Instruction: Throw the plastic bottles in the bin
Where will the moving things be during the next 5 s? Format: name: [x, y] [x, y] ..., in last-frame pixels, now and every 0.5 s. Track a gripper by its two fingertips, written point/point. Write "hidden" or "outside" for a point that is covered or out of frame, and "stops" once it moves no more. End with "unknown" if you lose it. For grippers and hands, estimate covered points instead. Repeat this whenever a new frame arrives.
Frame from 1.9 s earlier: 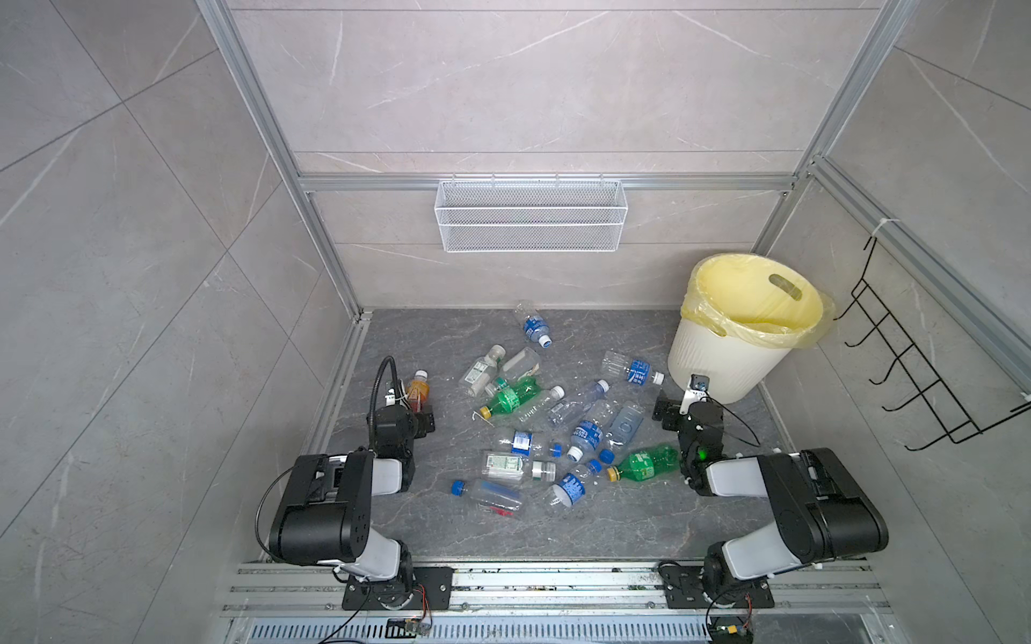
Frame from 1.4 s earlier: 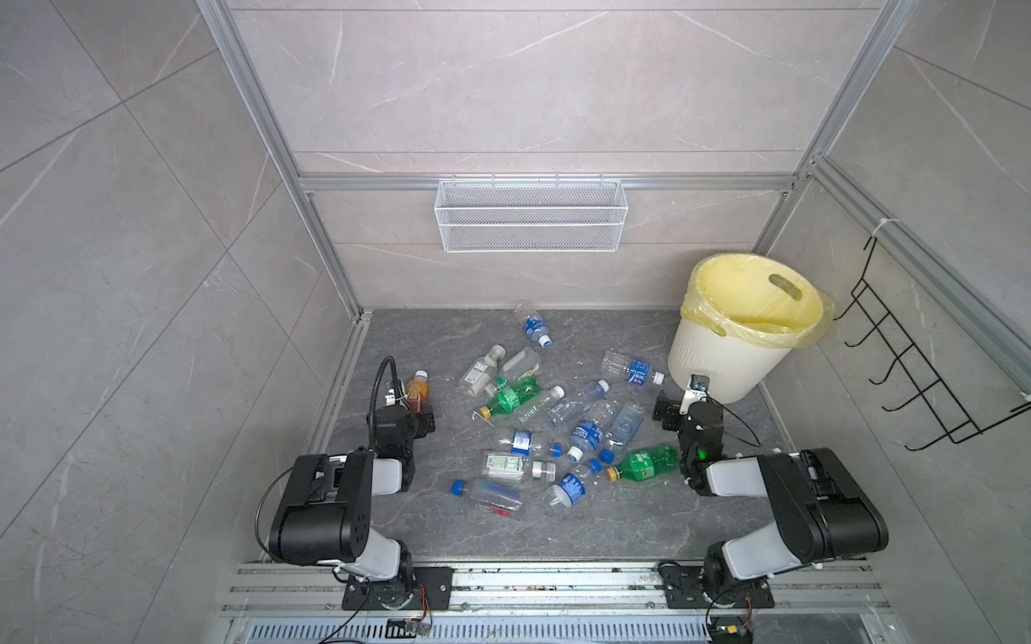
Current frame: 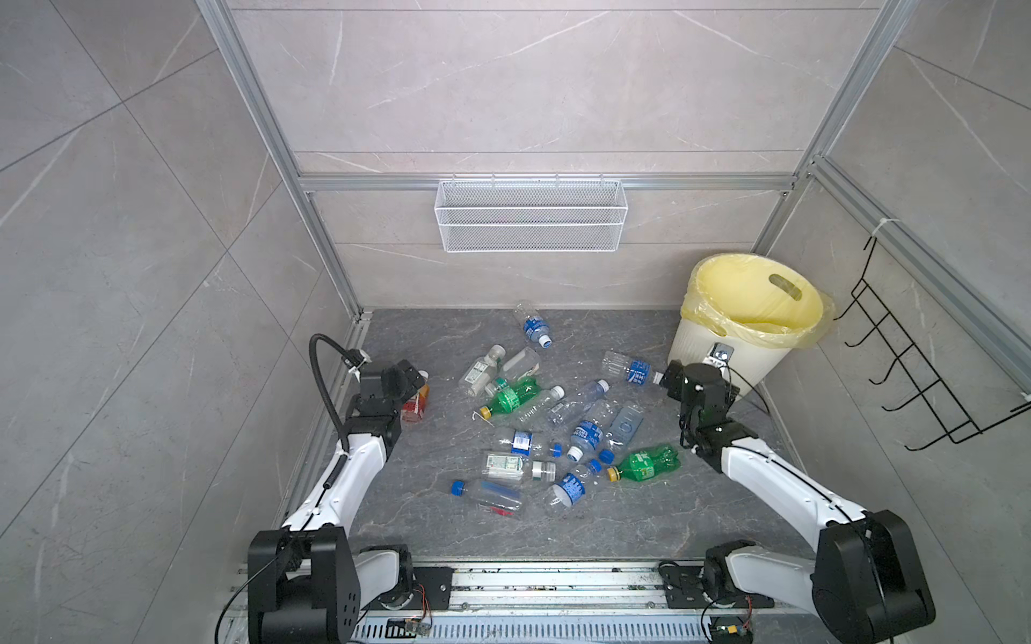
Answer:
orange drink bottle with red label: [416, 396] [416, 396] [416, 396] [417, 397] [418, 397] [434, 385] [476, 365] [516, 361] [526, 363] stops
robot's left gripper: [374, 392]/[407, 366] [385, 397]/[419, 374] [394, 396]/[427, 381] [400, 405]/[432, 396] [406, 412]/[431, 405] [422, 408]/[441, 401] [469, 374]/[486, 370] [514, 381]/[529, 382] stops
robot's right gripper: [677, 362]/[719, 380] [610, 365]/[654, 369] [564, 378]/[606, 375] [553, 382]/[593, 378] [537, 376]/[577, 373] [534, 375]/[573, 373] [534, 341]/[571, 346] [537, 329]/[566, 339] [529, 331]/[549, 340] [518, 339]/[534, 346] [521, 343]/[531, 347]

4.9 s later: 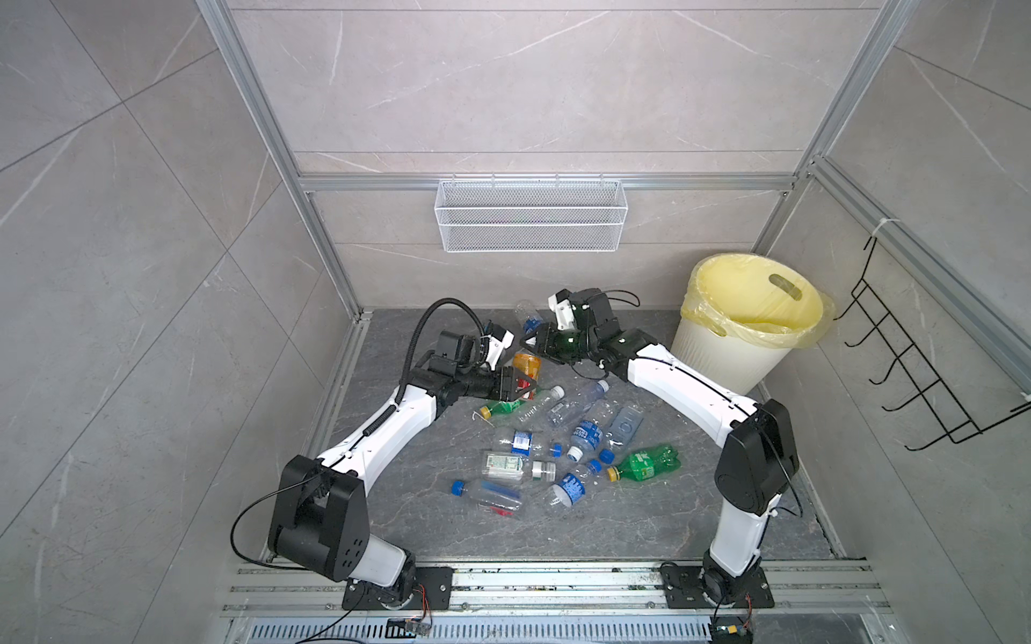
cream bin with yellow liner: [744, 327] [744, 327] [744, 327] [744, 327] [744, 327] [744, 327] [737, 330] [720, 328] [697, 323] stops
robot's left gripper: [520, 384]/[535, 386] [512, 381]/[540, 384] [552, 342]/[588, 360] [575, 326]/[612, 353] [570, 331]/[606, 357] [563, 341]/[599, 366] [559, 344]/[595, 368] [550, 343]/[587, 366] [510, 350]/[549, 364] [473, 350]/[513, 353] [454, 365]/[491, 362]
robot's right gripper: [520, 342]/[531, 347] [531, 342]/[542, 346] [645, 274]/[660, 279] [792, 209]/[813, 218] [726, 258]/[775, 274] [691, 291]/[719, 296] [683, 293]/[690, 294] [652, 292]/[655, 292] [629, 293]/[649, 293] [630, 277]/[674, 277] [561, 332]/[600, 325]

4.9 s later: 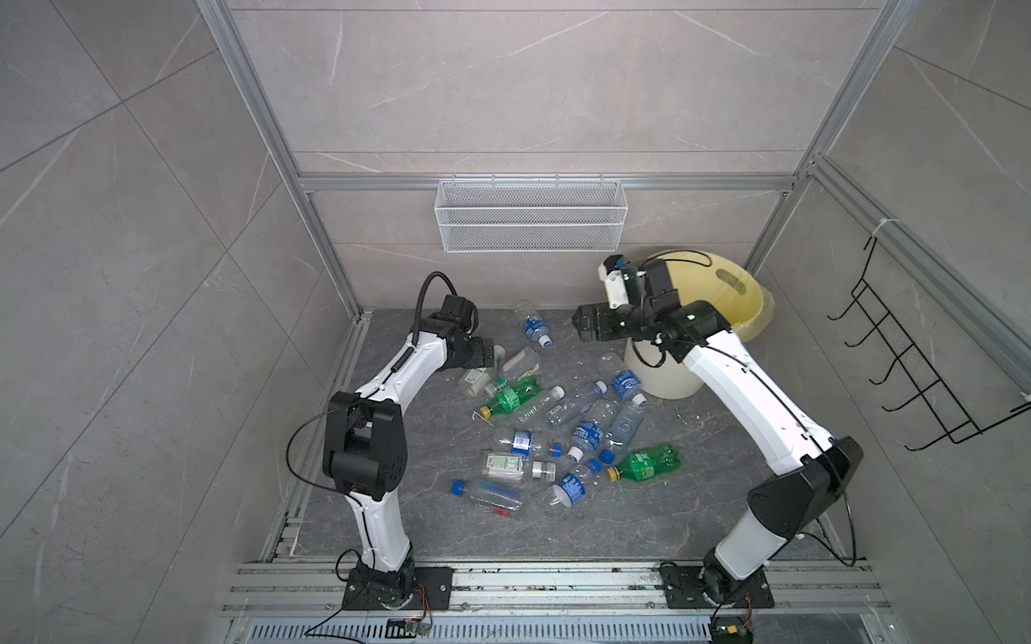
clear square bottle with white label: [482, 370] [482, 370] [482, 370] [479, 369] [481, 360] [499, 353] [525, 348] [531, 349] [578, 334] [679, 273] [688, 303]
robot's left gripper: [453, 363]/[490, 360] [455, 373]/[490, 373] [460, 374]/[490, 375] [462, 382]/[487, 383] [466, 385]/[485, 386] [492, 362]/[509, 361] [519, 361]/[535, 363] [521, 362]/[541, 365] [526, 350]/[559, 360] [567, 320]/[602, 343] [560, 328]/[597, 350]
robot's right gripper: [573, 321]/[613, 315] [529, 360]/[565, 354] [527, 366]/[562, 362] [522, 367]/[556, 365] [522, 365]/[556, 366] [528, 340]/[560, 349] [523, 306]/[547, 316] [526, 312]/[539, 318] [574, 294]/[588, 300] [713, 211]/[735, 220] [692, 233]/[736, 250]

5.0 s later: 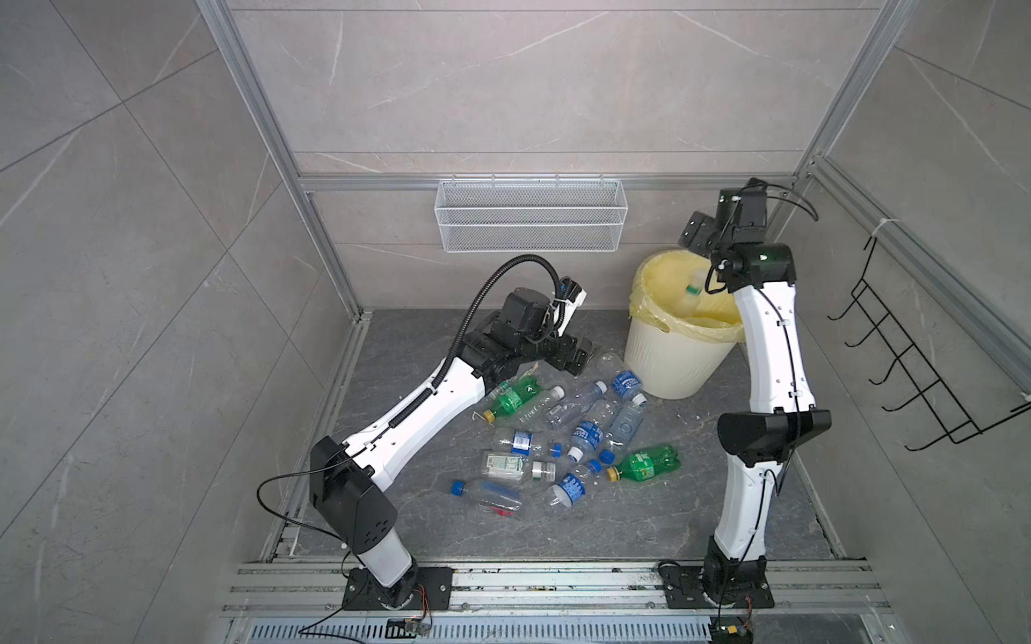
clear bottle with green neck band: [514, 370] hidden [514, 370] [514, 370] [514, 370] [510, 372] [504, 370] [504, 358] [511, 360] [529, 362] [534, 366]
robot's left gripper: [562, 327]/[599, 349] [539, 333]/[577, 352] [497, 351]/[533, 356] [493, 374]/[527, 375] [498, 367]/[530, 371] [498, 373]/[524, 377] [496, 377]/[515, 380] [495, 355]/[514, 358] [508, 362]/[526, 363] [525, 366]/[542, 368] [528, 367]/[547, 369]
robot's right gripper: [697, 226]/[741, 244] [664, 244]/[710, 257] [583, 301]/[626, 301] [559, 342]/[599, 341] [557, 355]/[595, 355] [556, 356]/[594, 357] [556, 358]/[594, 359] [551, 350]/[587, 356] [537, 327]/[568, 339] [526, 330]/[553, 343] [528, 333]/[546, 342]

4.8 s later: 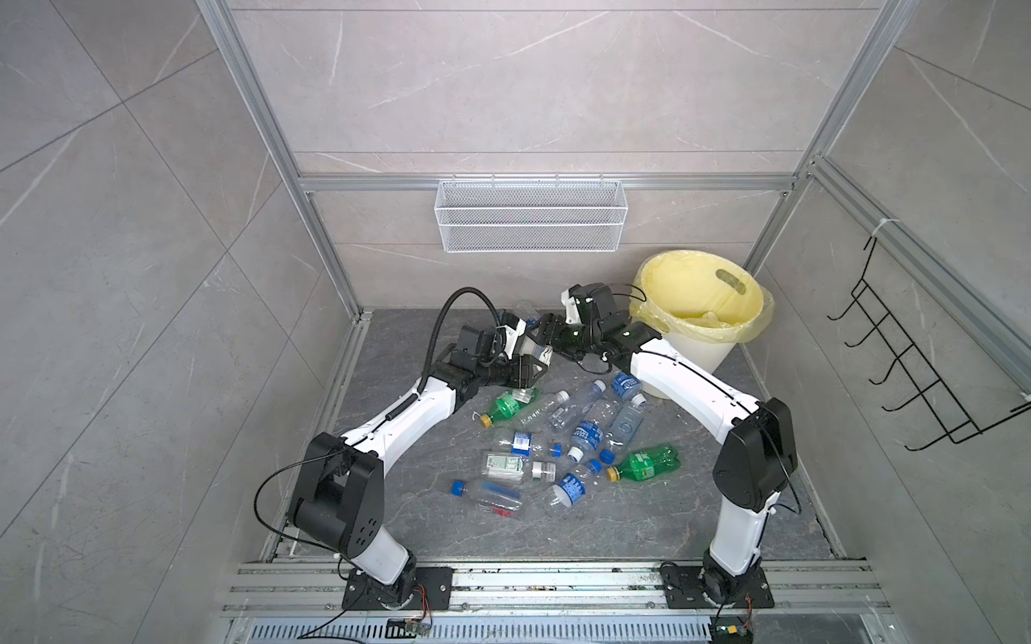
clear bottle with green neck band: [532, 365] [538, 367] [588, 328] [679, 272] hidden hidden hidden hidden hidden hidden hidden
robot's left gripper: [528, 367]/[546, 369] [525, 364]/[550, 367] [539, 364]/[572, 379] [583, 337]/[617, 362] [582, 338]/[617, 365] [565, 344]/[601, 369] [494, 370]/[532, 380] [480, 396]/[516, 401] [486, 401]/[520, 406] stops
robot's right gripper: [527, 332]/[547, 343] [532, 335]/[550, 343] [578, 301]/[599, 308] [683, 230]/[713, 238] [714, 214]/[758, 232] [694, 241]/[743, 258] [593, 305]/[637, 305] [545, 358]/[584, 353] [545, 362]/[584, 358] stops

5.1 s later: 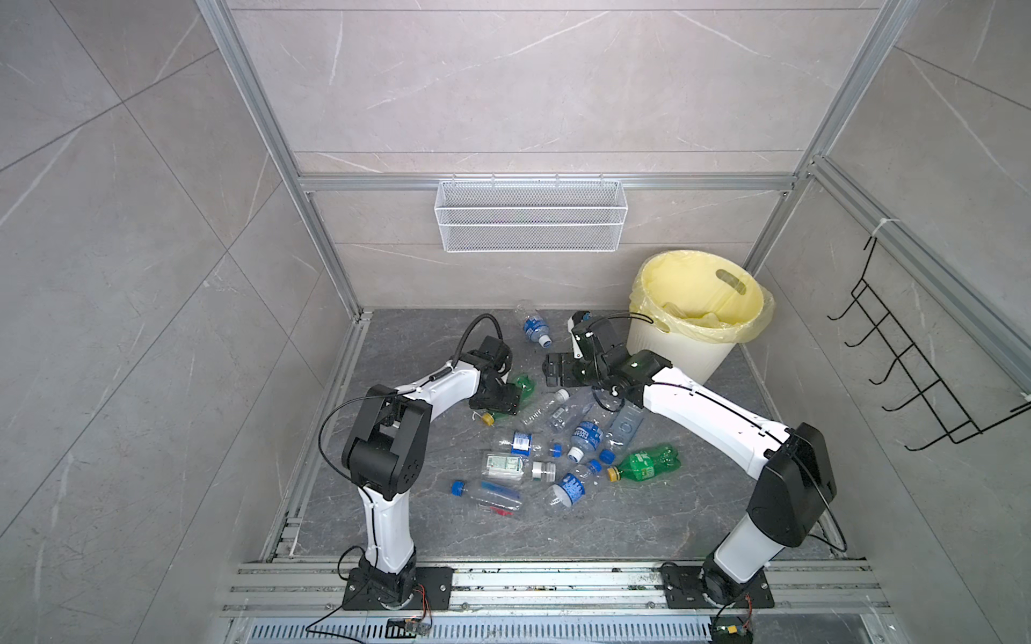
green bottle with yellow cap: [512, 398] [512, 396] [514, 396] [516, 379] [526, 367] [530, 361] [533, 364] [542, 361] [598, 323] [657, 283] [714, 253]
robot's left gripper: [492, 406]/[518, 410] [491, 408]/[520, 412] [495, 410]/[517, 413] [501, 396]/[520, 396] [515, 386]/[532, 386] [523, 380]/[539, 380] [527, 381]/[542, 381] [524, 380]/[546, 380] [525, 375]/[554, 379] [558, 339]/[591, 355] [590, 326]/[624, 351]
robot's right gripper: [544, 367]/[582, 365] [544, 369]/[583, 368] [545, 373]/[584, 371] [549, 367]/[586, 370] [545, 359]/[579, 368] [531, 348]/[560, 361] [525, 343]/[545, 355] [532, 342]/[550, 352] [575, 308]/[596, 317] [646, 260]/[672, 268] [713, 228]/[746, 238]

